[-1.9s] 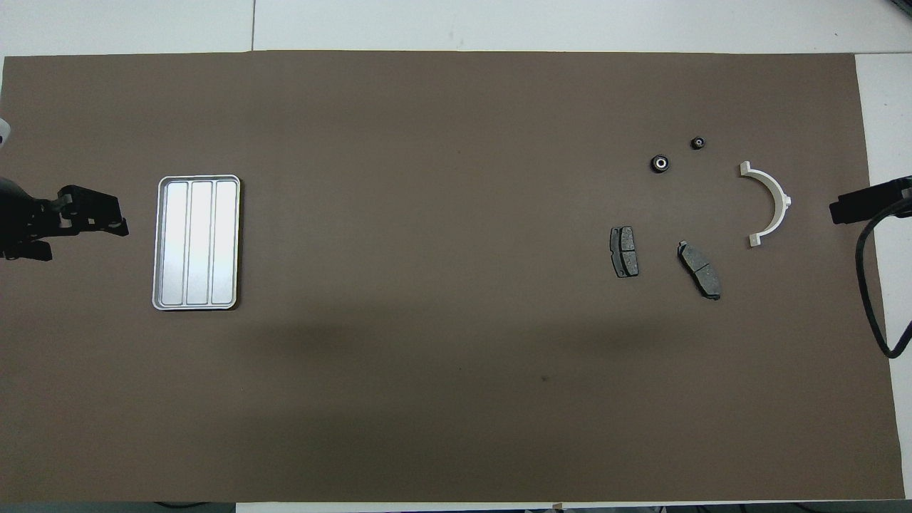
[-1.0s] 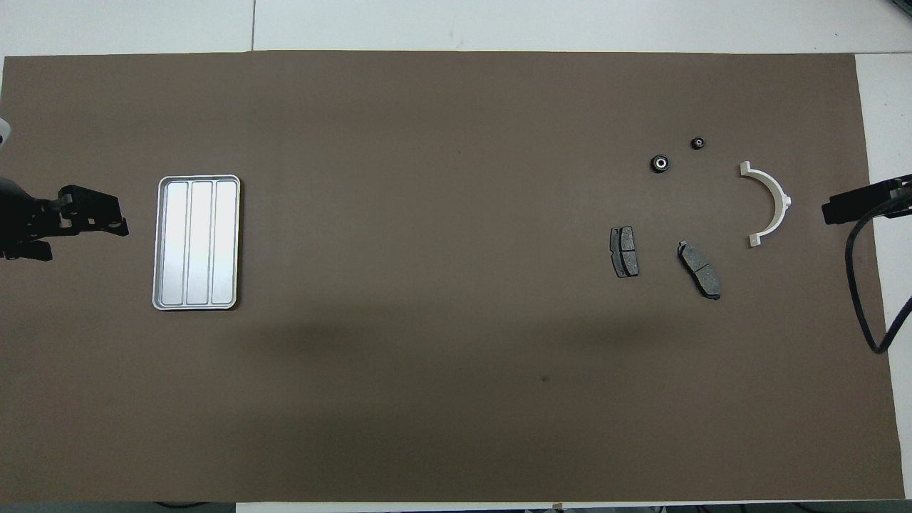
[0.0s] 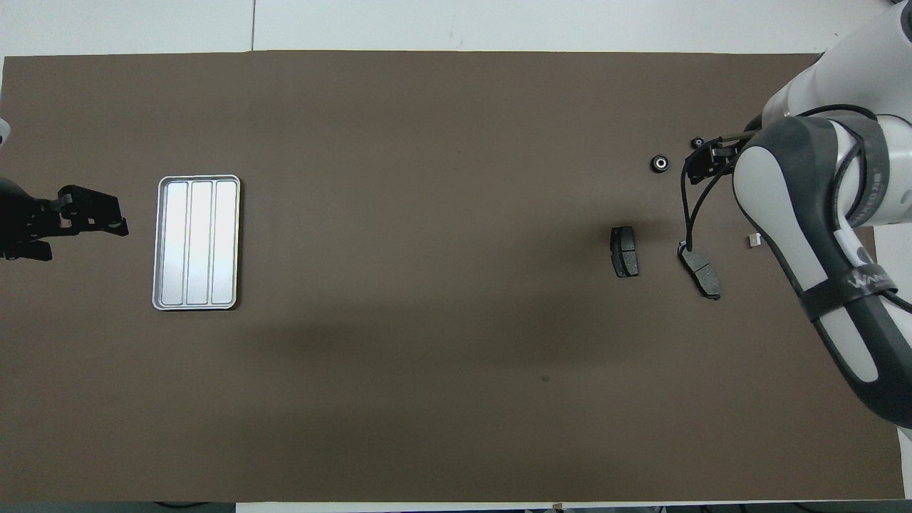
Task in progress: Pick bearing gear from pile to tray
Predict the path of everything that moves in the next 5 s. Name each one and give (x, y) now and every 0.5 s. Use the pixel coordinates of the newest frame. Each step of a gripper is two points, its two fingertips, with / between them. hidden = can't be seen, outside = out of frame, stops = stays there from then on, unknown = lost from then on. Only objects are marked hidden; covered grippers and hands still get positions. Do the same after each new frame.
robot's right gripper: (756, 172)/(696, 177) (721, 169)/(668, 175) (711, 167)/(661, 173) (697, 165)/(649, 170) (693, 162)/(647, 168) (686, 163)/(650, 167) (674, 163)/(654, 165) (673, 162)/(655, 164) (652, 151)/(631, 152) (538, 183)/(518, 177) (443, 230)/(425, 220)

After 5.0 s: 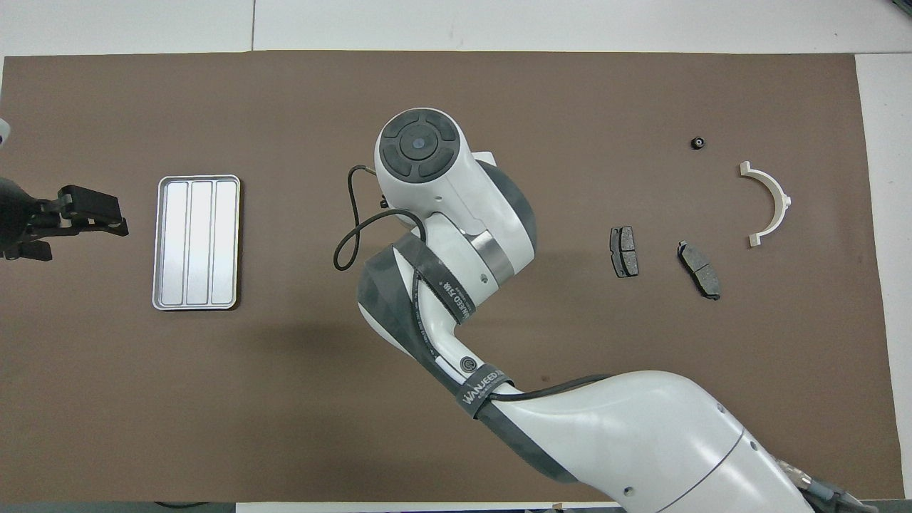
robot's left gripper: (118, 226)/(45, 249) (118, 226)/(45, 249) (118, 226)/(45, 249) (118, 226)/(45, 249) (118, 226)/(45, 250) (147, 217)/(77, 243) (310, 207)/(252, 231) (411, 223)/(366, 247) (412, 233)/(373, 256) (414, 240)/(379, 261) (410, 246)/(385, 261)
robot's right gripper: (441, 231)/(423, 221) (409, 257)/(393, 246) (407, 264)/(392, 254) (411, 264)/(391, 250) (486, 207)/(438, 183) (620, 153)/(565, 146) (700, 140)/(649, 146) (716, 134)/(667, 146) (726, 138)/(681, 150) (721, 141)/(680, 152) (717, 140)/(679, 150)

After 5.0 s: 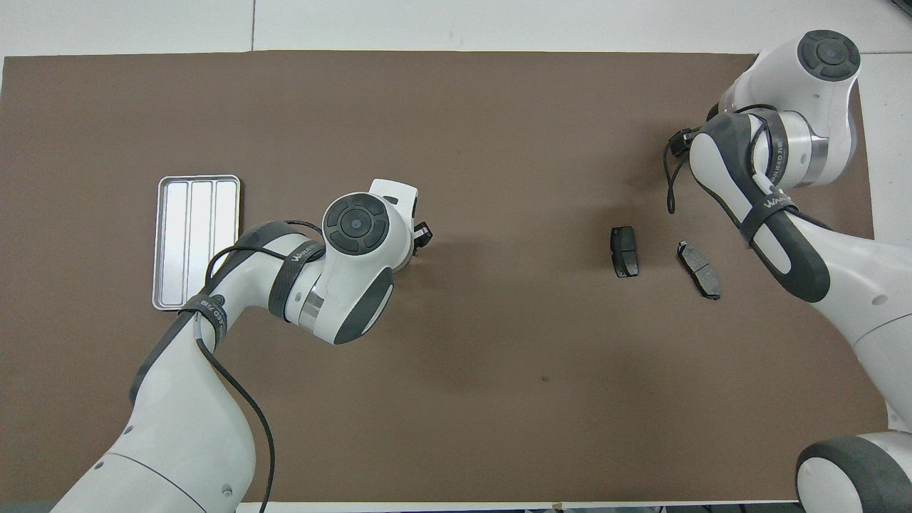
larger black bearing gear: hidden hidden (205, 231) (189, 253) (190, 263) (195, 268) stops
robot's left gripper: (409, 247)/(386, 261) (383, 239)/(367, 248) (216, 223)/(196, 228) (187, 248)/(168, 250) (198, 256)/(179, 257) (203, 263)/(185, 263) (207, 262)/(179, 263) (205, 230)/(153, 231) (210, 195)/(155, 193) (195, 180)/(137, 178) (226, 180)/(169, 181)
robot's right gripper: (717, 140)/(679, 150) (713, 140)/(684, 148) (706, 140)/(687, 146) (703, 141)/(691, 145) (703, 141)/(691, 145) (689, 149)/(677, 151) (593, 165)/(580, 163) (487, 200)/(473, 194) (395, 253)/(382, 245) (380, 262)/(369, 253) (381, 262)/(371, 255)

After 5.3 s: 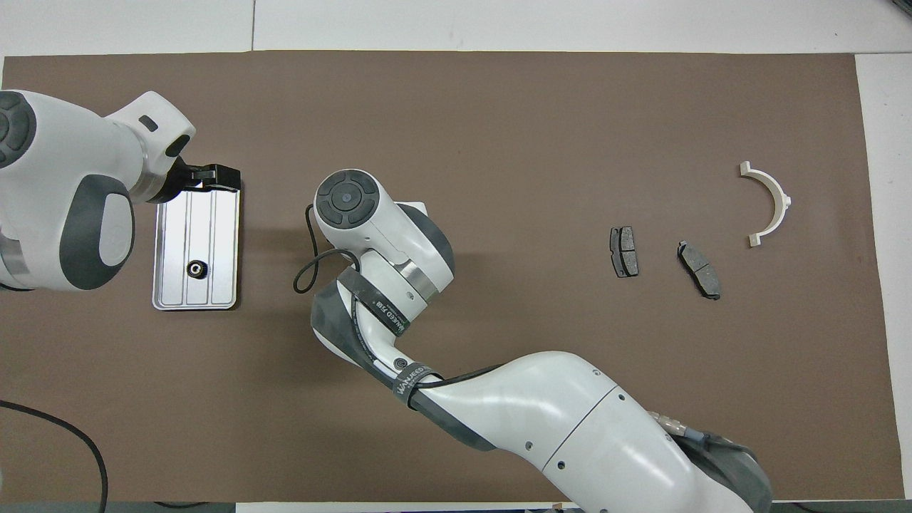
smaller black bearing gear: hidden hidden hidden (380, 259) (380, 259) (380, 259) hidden hidden hidden (270, 231) (191, 227)
robot's left gripper: (230, 183)/(173, 186) (233, 181)/(177, 188) (244, 182)/(188, 191) (324, 191)/(271, 205) (383, 214)/(335, 228) (390, 234)/(345, 247) (395, 245)/(361, 256) (392, 246)/(363, 256) (378, 247)/(367, 251) (255, 213)/(243, 216) (188, 218)/(175, 218)
robot's right gripper: (386, 262)/(376, 254) (388, 261)/(376, 252) (424, 232)/(384, 202) (538, 169)/(475, 142) (730, 119)/(657, 117) (857, 150)/(777, 158) (906, 199)/(823, 206) (907, 210)/(824, 216) stops

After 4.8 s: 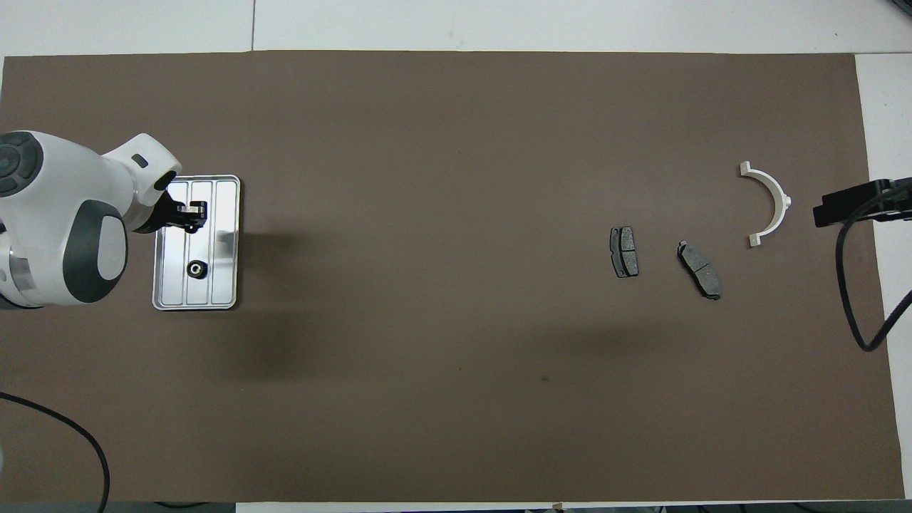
robot's left gripper: (195, 219)/(182, 220) (197, 218)/(184, 218) (199, 217)/(186, 216) (200, 218)/(188, 218) (208, 218)/(178, 217) (179, 200)/(125, 199) (129, 206)/(64, 205) (97, 216)/(25, 214) (89, 213)/(15, 212) (83, 208)/(8, 206) (83, 207)/(8, 206)

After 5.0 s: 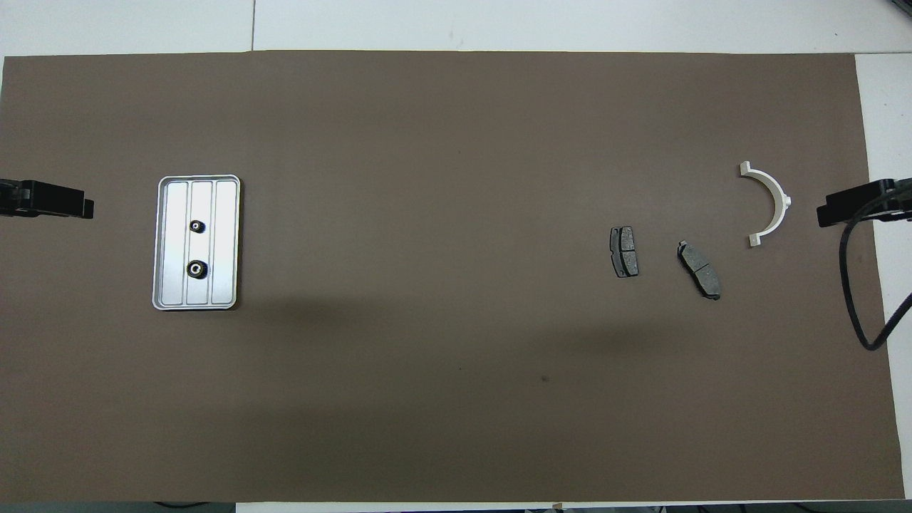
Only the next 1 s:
robot's left gripper: (83, 207)/(8, 206) (96, 206)/(22, 204) (102, 206)/(27, 204)

